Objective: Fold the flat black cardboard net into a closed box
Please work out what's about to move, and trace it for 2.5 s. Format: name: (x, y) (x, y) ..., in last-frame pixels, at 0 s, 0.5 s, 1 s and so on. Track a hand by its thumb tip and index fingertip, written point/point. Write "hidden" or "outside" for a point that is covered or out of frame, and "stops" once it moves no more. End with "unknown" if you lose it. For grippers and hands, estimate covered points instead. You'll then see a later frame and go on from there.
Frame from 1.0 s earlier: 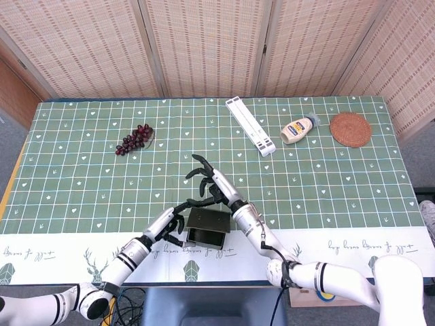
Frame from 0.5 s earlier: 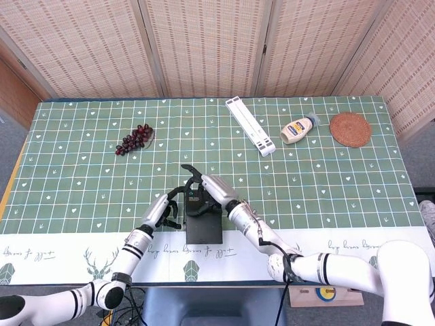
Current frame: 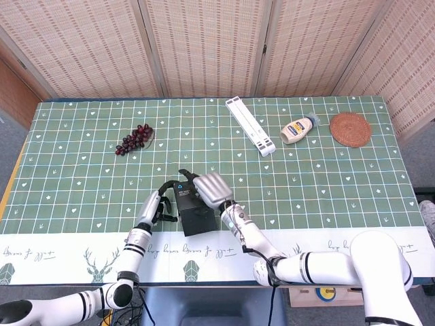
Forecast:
black cardboard box: (195, 209) (190, 206) (189, 200) (189, 198) (191, 204) (192, 205)
left robot hand: (177, 219)/(177, 182) (164, 221)/(170, 175) (153, 220)/(160, 172) (146, 218)/(153, 169) (126, 217)/(133, 166) (88, 225)/(94, 176)
right robot hand: (196, 209)/(179, 171) (200, 216)/(181, 176) (200, 214)/(185, 188) (201, 213)/(188, 193) (232, 199)/(222, 183) (307, 201)/(299, 180)

